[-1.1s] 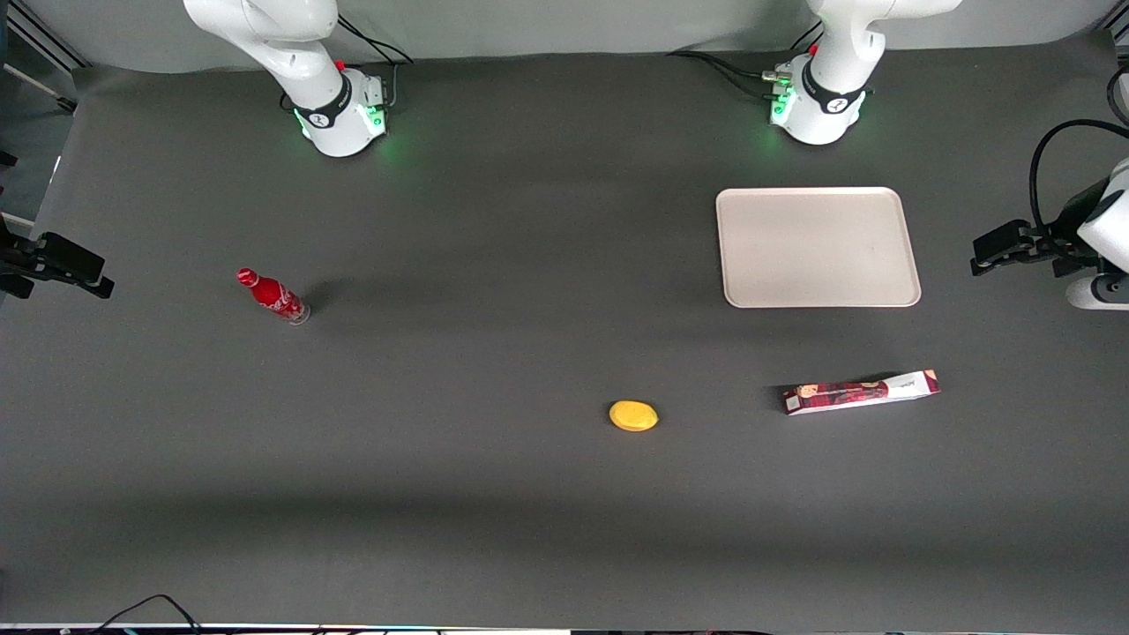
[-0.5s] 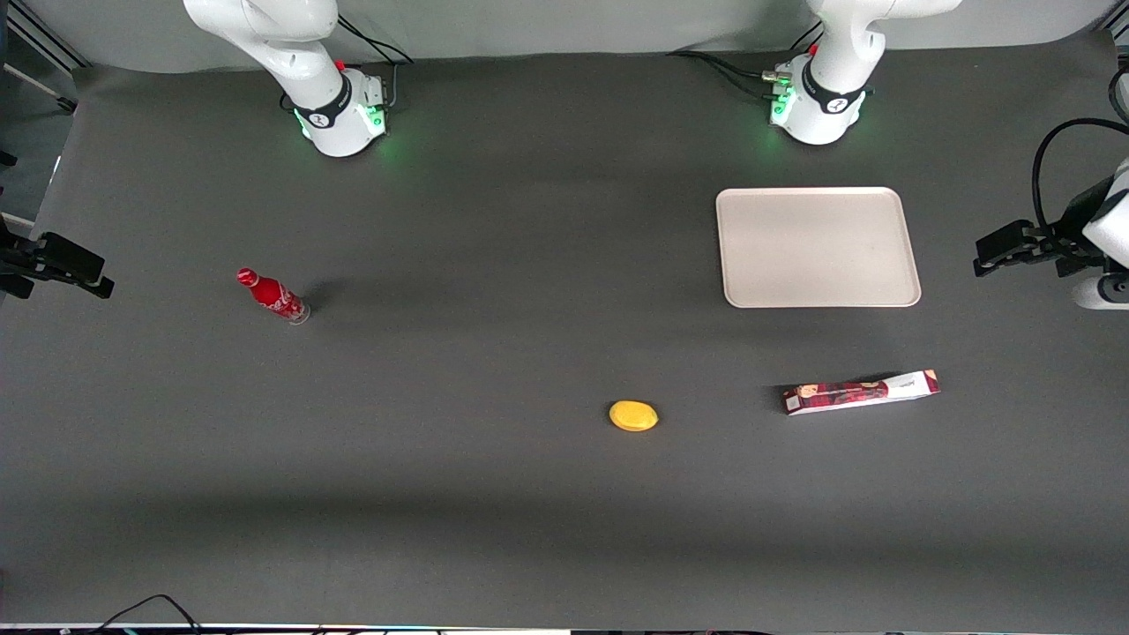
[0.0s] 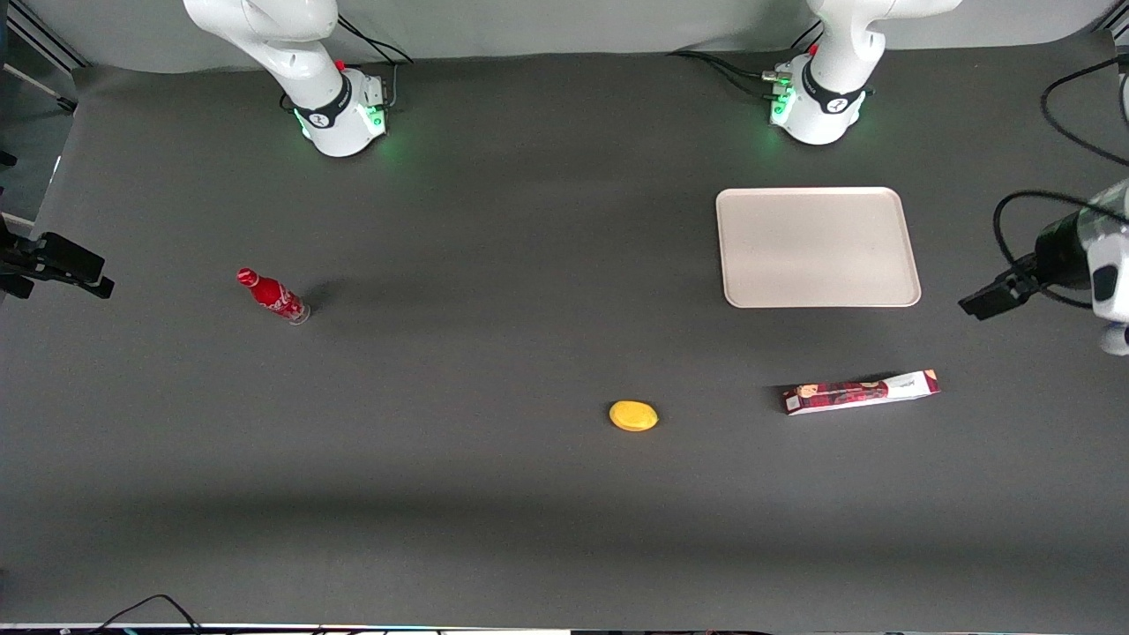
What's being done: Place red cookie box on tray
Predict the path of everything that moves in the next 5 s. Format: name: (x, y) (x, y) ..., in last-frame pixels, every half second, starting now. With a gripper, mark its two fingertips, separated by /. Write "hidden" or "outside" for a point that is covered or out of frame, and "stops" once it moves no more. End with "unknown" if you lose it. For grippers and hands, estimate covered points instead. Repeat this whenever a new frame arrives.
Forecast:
red cookie box: (861, 392) (861, 392) (861, 392) (861, 392) (863, 390) (903, 370) (949, 335) (1026, 225) (1010, 173) (941, 203) (908, 225)
gripper: (966, 307)/(1019, 269) (931, 373)/(959, 320) (900, 414)/(918, 364) (871, 409)/(885, 364) (864, 403)/(869, 381) (877, 403)/(879, 393) (947, 354)/(954, 344) (1010, 244)/(1023, 239) (995, 190)/(1007, 187) (920, 220)/(930, 219) (895, 242)/(904, 241)

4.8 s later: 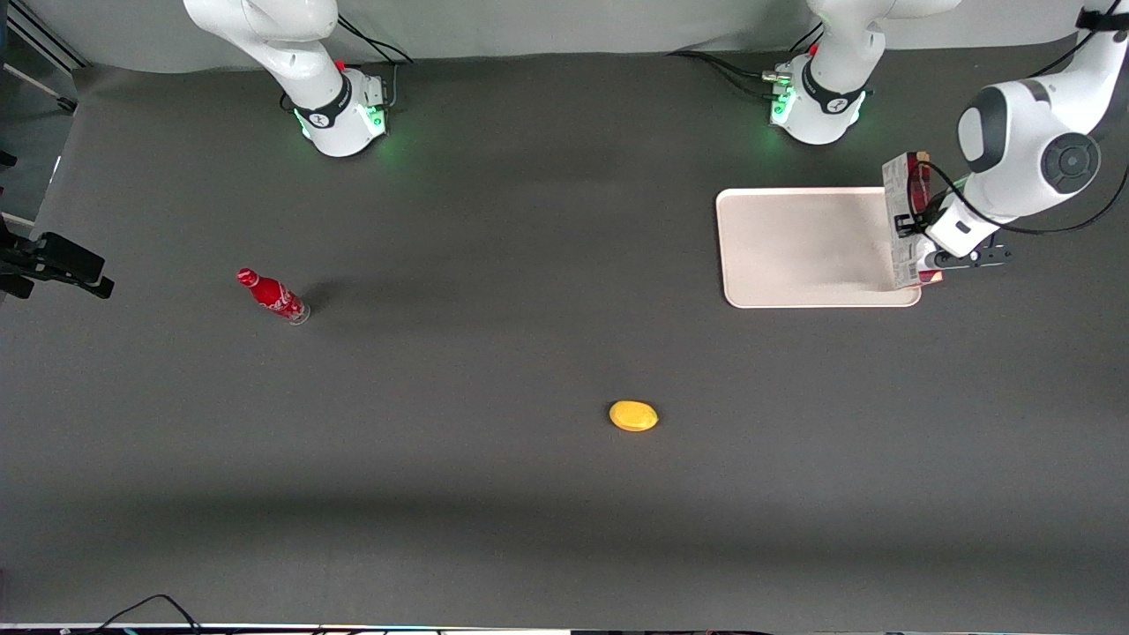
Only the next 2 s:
red cookie box: (912, 220) (904, 230) (898, 238) stops
gripper: (900, 232)/(910, 231) (893, 246)/(903, 245) (914, 253)/(962, 248) (976, 263)/(1040, 260) (973, 271)/(1048, 272)

